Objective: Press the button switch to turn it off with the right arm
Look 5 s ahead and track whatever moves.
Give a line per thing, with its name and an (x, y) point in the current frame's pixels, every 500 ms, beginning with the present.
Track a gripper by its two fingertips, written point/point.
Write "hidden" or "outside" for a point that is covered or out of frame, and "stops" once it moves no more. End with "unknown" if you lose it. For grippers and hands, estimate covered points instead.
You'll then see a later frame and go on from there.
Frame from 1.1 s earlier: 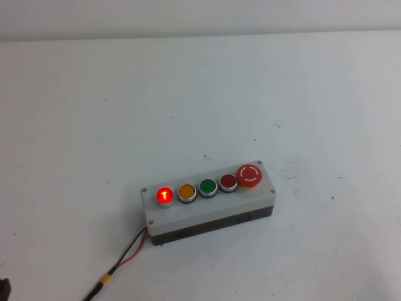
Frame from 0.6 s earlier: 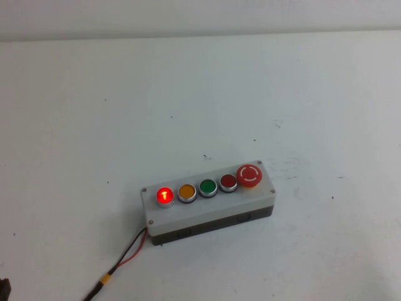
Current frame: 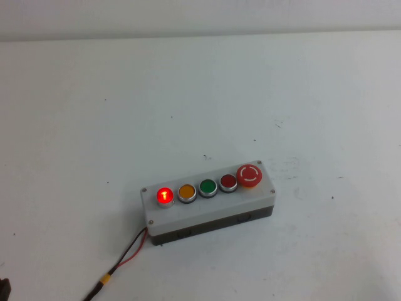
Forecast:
robot's right gripper: outside outside outside outside (265, 202)/(265, 202) (167, 187)/(167, 187) (160, 193)/(161, 193) (157, 196)/(157, 196) (157, 150)/(157, 150) (264, 177)/(265, 177) (337, 217)/(337, 217)

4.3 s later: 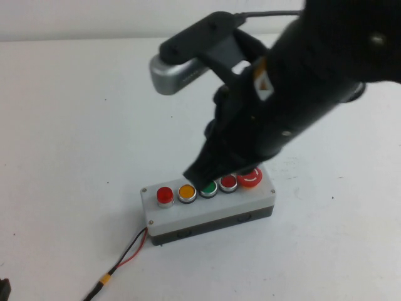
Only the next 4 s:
robot's right gripper: (211, 157)/(211, 157) (342, 227)/(342, 227) outside outside outside outside outside stops

